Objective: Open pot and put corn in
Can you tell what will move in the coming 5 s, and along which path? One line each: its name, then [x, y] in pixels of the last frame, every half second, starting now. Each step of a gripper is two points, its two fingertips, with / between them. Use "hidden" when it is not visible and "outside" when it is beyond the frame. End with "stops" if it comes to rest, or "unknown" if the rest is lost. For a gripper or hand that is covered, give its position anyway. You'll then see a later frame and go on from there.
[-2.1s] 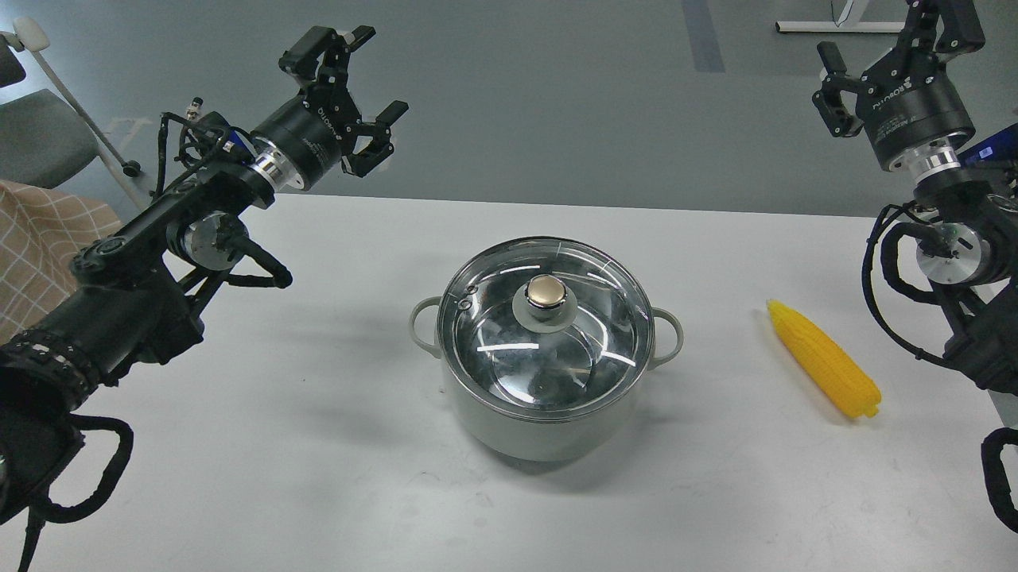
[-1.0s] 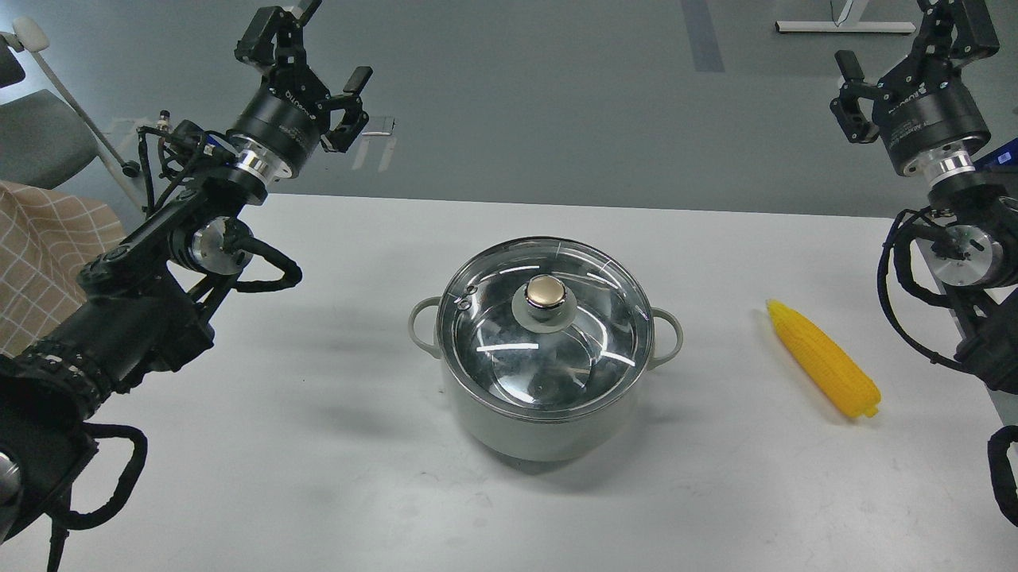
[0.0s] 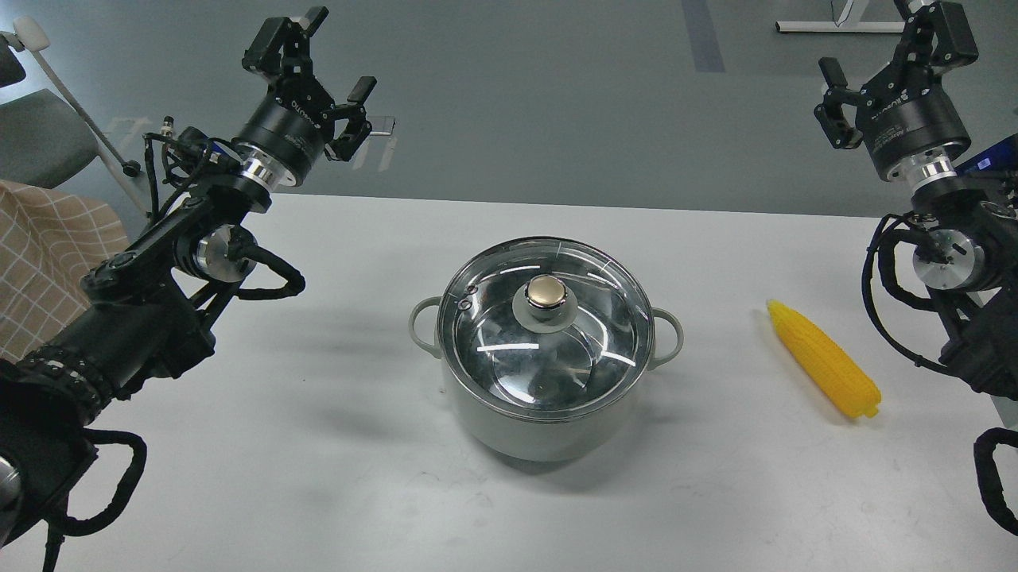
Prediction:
glass pot lid with gold knob: [546, 326] [546, 326] [546, 326] [546, 326] [546, 326] [546, 326] [547, 326] [555, 309] [442, 292] [314, 280] [269, 294]
robot's left gripper: [319, 13]/[367, 76] outside/[364, 25] [551, 80]/[514, 54] [602, 296]/[577, 223] [596, 307]/[569, 241] [583, 317]/[555, 257] [579, 319]/[559, 277] [574, 287]/[573, 286] [446, 148]/[445, 146] [274, 222]/[272, 220] [279, 256]/[277, 255]
robot's right gripper: outside/[828, 61] outside/[844, 59] outside/[856, 58] outside/[852, 63] [922, 3]/[852, 67] [920, 5]/[851, 69] [920, 6]/[851, 70] [920, 5]/[850, 69] [929, 7]/[859, 71] [928, 19]/[859, 82] [928, 25]/[860, 87]

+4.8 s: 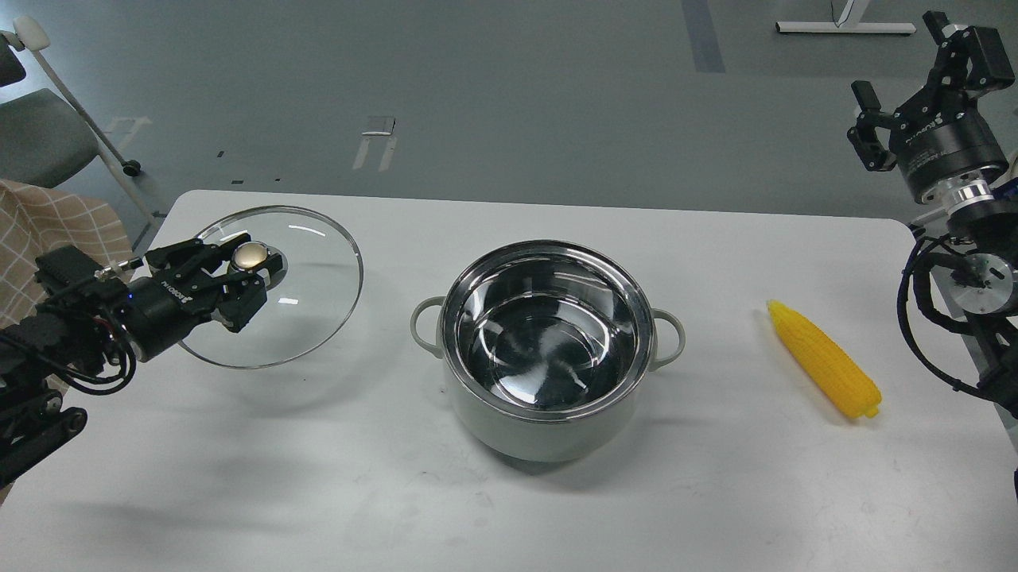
glass pot lid with gold knob: [267, 286] [274, 311] [278, 326] [274, 337] stops
yellow corn cob: [825, 361] [825, 361] [825, 361] [825, 361] [825, 361] [825, 361] [825, 361] [825, 361] [810, 331] [769, 252] [729, 173]
robot's left gripper: [267, 246]/[265, 245] [284, 281]/[282, 279] [283, 292]/[271, 286] [287, 308]/[260, 296] [288, 309]/[249, 293] [243, 145]/[212, 161] [258, 11]/[279, 75] [272, 1]/[300, 69] stops
robot's right gripper: [929, 21]/[861, 84] [926, 29]/[859, 91] [926, 30]/[859, 92] [926, 32]/[859, 94] [926, 33]/[859, 95] [871, 48]/[837, 112] [818, 222]/[867, 223] [836, 348]/[889, 326] [829, 368]/[844, 361] [827, 359]/[827, 359] [803, 216]/[803, 216]

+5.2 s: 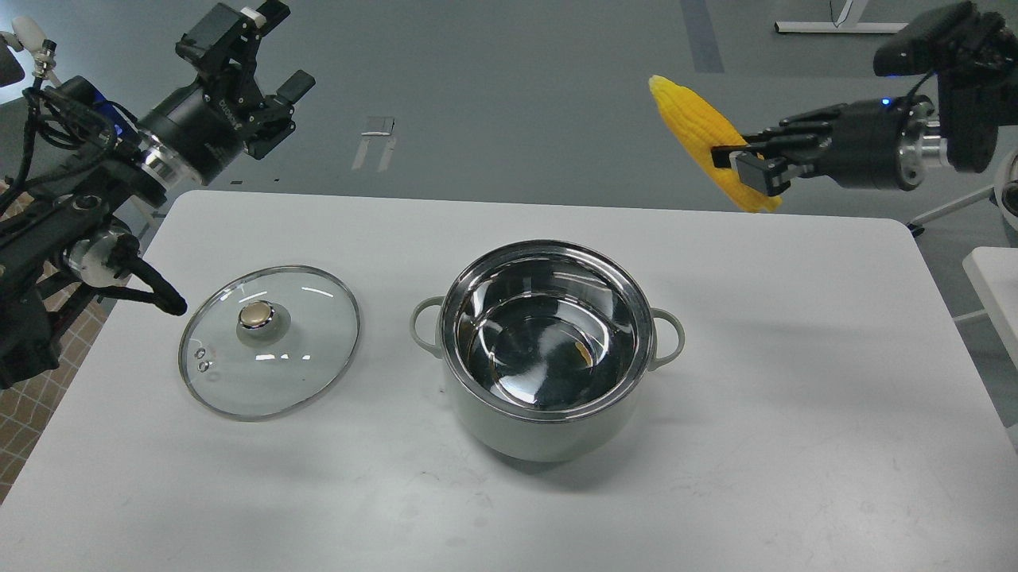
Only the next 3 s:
yellow corn cob: [714, 145] [622, 197] [559, 287] [539, 316] [544, 322] [550, 344] [552, 344]
robot's left gripper: [276, 5]/[304, 72] [283, 7]/[310, 74] [291, 9]/[318, 76] [290, 11]/[316, 77] [287, 9]/[315, 75] [282, 7]/[310, 74] [296, 14]/[323, 80]
robot's right gripper: [737, 169]/[738, 169] [585, 214]/[585, 213] [574, 300]/[576, 298] [555, 329]/[560, 320] [552, 346]/[569, 316] [545, 329]/[576, 283] [632, 13]/[679, 20]

